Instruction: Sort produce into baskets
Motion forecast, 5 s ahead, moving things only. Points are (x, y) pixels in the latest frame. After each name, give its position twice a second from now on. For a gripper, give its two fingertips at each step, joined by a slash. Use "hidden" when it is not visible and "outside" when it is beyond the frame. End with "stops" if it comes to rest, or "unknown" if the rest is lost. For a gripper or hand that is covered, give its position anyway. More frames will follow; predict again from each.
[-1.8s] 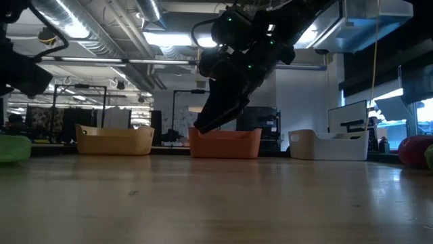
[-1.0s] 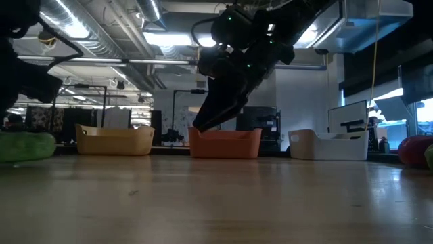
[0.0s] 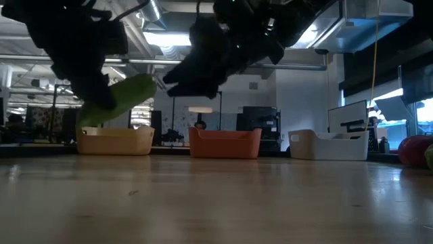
green cucumber: (116, 101) (134, 91) (139, 87) (157, 98) (182, 104) (221, 108) (237, 120) (246, 128) (244, 131) (239, 130) (235, 129)
robot's left gripper: (115, 114)/(112, 107) (134, 104)/(132, 96) (139, 99)/(136, 91) (138, 104)/(138, 92) (128, 115)/(129, 108) (132, 112)/(134, 106) (133, 111)/(137, 106) stops
robot's right gripper: (166, 80)/(170, 93) (154, 66)/(158, 81) (152, 67)/(154, 76) (153, 71)/(155, 78) (190, 88)/(193, 90) (226, 95)/(228, 94) (241, 109)/(243, 107) (246, 119)/(249, 116) (244, 124)/(246, 121) (238, 125)/(243, 122) (225, 116)/(231, 114)

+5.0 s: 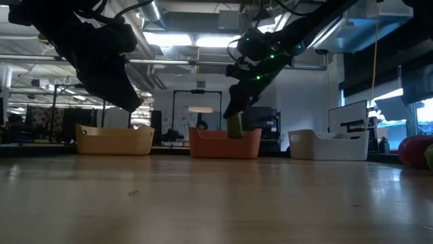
robot's left gripper: (134, 110)/(138, 105) (134, 110)/(138, 105) (134, 110)/(139, 105) (141, 104)/(146, 97) (148, 100)/(153, 94) stops
robot's right gripper: (225, 116)/(231, 114) (219, 110)/(226, 110) (231, 89)/(235, 92) (269, 74)/(270, 79) (315, 77)/(317, 81) (339, 87)/(341, 89) (376, 116)/(377, 112) (393, 130)/(393, 124) (414, 145)/(418, 136) (419, 149)/(422, 142) (416, 149)/(418, 144)

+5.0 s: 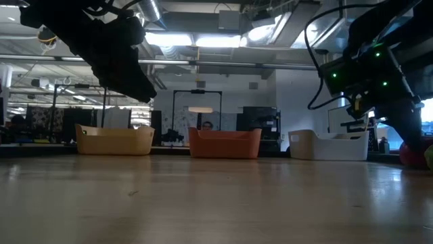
red tomato: (419, 151) (384, 146) (312, 128) (261, 121) (251, 139) (232, 146) (207, 145) (182, 145) (175, 144) (183, 145) (190, 145)
robot's left gripper: (149, 100)/(154, 95) (149, 100)/(154, 95) (149, 100)/(154, 94) (153, 96)/(158, 90) (153, 96)/(158, 90) (153, 96)/(158, 90) (153, 96)/(158, 90) (153, 96)/(158, 90) (162, 114)/(170, 113) (164, 102)/(175, 99) (176, 118)/(188, 114)
robot's right gripper: (416, 149)/(418, 144) (376, 138)/(381, 137) (304, 121)/(310, 126) (260, 113)/(265, 117) (248, 141)/(254, 142) (260, 151)/(266, 152) (277, 151)/(280, 149) (247, 129)/(252, 132) (226, 111)/(233, 117) (218, 118)/(226, 123) (217, 130)/(225, 134)

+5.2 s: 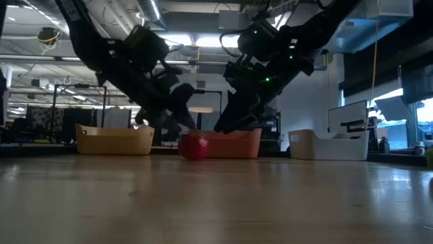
red tomato: (194, 145) (214, 146) (214, 146) (216, 146) (213, 146) (222, 143) (245, 133) (279, 114) (310, 115) (327, 120) (330, 134)
robot's left gripper: (182, 130)/(194, 127) (185, 139)/(197, 136) (189, 138)/(200, 134) stops
robot's right gripper: (217, 130)/(225, 134) (217, 130)/(225, 134) (217, 130)/(225, 134) (214, 135)/(223, 139) (211, 140)/(220, 143) (215, 140)/(221, 142) (242, 126)/(247, 126) (278, 108)/(283, 104) (309, 114)/(317, 110) (322, 118)/(331, 114) (323, 131)/(332, 128)

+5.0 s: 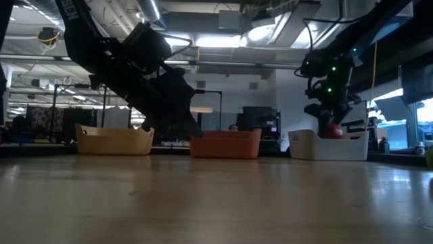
red tomato: (330, 134) (325, 135) (324, 144) (323, 146) hidden hidden hidden hidden hidden hidden hidden
robot's left gripper: (191, 138)/(201, 135) (191, 138)/(201, 135) (191, 138)/(201, 135) (191, 138)/(202, 135) (191, 138)/(202, 135) (191, 138)/(202, 135) (186, 138)/(193, 137) (159, 91)/(161, 84) (138, 69)/(133, 60) (121, 89)/(116, 81) (81, 116)/(72, 111)
robot's right gripper: (323, 131)/(332, 128) (318, 132)/(327, 129) (316, 142)/(326, 139) (314, 145)/(327, 141) (313, 133)/(326, 129) (307, 111)/(321, 112) (278, 91)/(287, 96) (266, 74)/(274, 82) (267, 75)/(275, 83) stops

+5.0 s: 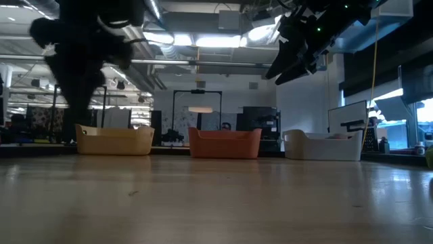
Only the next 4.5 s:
robot's left gripper: (81, 116)/(72, 111) (31, 123)/(19, 122) (5, 131)/outside (2, 132)/outside (19, 138)/outside (16, 102)/outside outside outside outside (35, 129)/(8, 127)
robot's right gripper: (268, 77)/(277, 84) (270, 79)/(278, 85) (270, 80)/(279, 86) (270, 80)/(279, 86) (269, 80)/(278, 87) (266, 97)/(274, 101) stops

